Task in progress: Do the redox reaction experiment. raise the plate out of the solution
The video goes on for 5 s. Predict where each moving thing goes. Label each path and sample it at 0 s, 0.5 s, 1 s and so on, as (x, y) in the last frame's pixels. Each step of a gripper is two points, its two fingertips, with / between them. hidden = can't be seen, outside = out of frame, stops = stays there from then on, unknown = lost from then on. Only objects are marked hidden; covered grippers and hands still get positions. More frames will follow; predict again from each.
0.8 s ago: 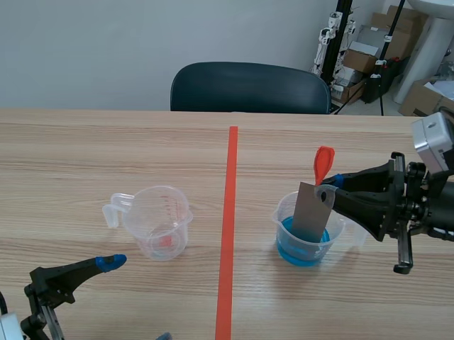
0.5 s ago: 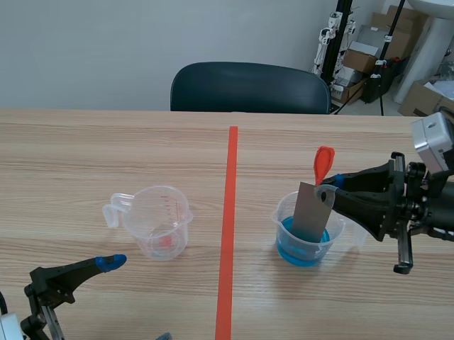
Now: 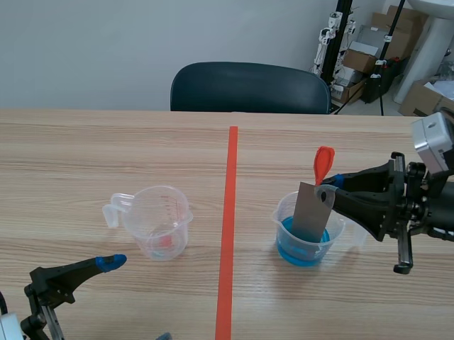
metal plate with red handle: (312, 208) (318, 201) (325, 192) (336, 169) (347, 150) (362, 122) (369, 106) (375, 94) (375, 95) (373, 97) (370, 99)
robot's left gripper: (124, 267)/(163, 337) (124, 267)/(163, 337) (120, 265)/(160, 333) (39, 290)/(49, 311) outside outside (43, 169)/(43, 169) (143, 161)/(143, 161) (195, 141)/(195, 141) (218, 138)/(218, 138) (244, 139)/(244, 139)
robot's right gripper: (324, 186)/(325, 185) (325, 181)/(326, 180) (340, 169)/(340, 168) (356, 144)/(356, 143) (371, 120)/(371, 118) (392, 85)/(392, 84) (407, 57)/(407, 56) (407, 53)/(408, 52) (409, 49)/(409, 48) (400, 57)/(400, 56) (399, 57)/(400, 57)

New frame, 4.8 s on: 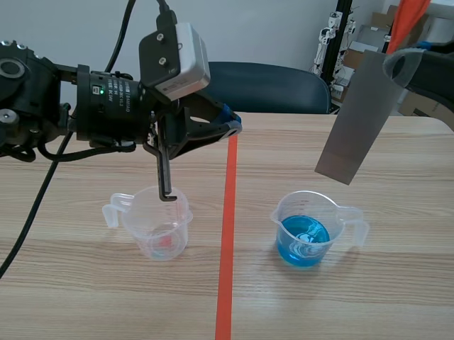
robot's left gripper: (237, 130)/(237, 130) (249, 136)/(249, 136) (248, 137)/(248, 137) (251, 134)/(251, 134) (262, 148)/(262, 148) (267, 145)/(267, 145) stops

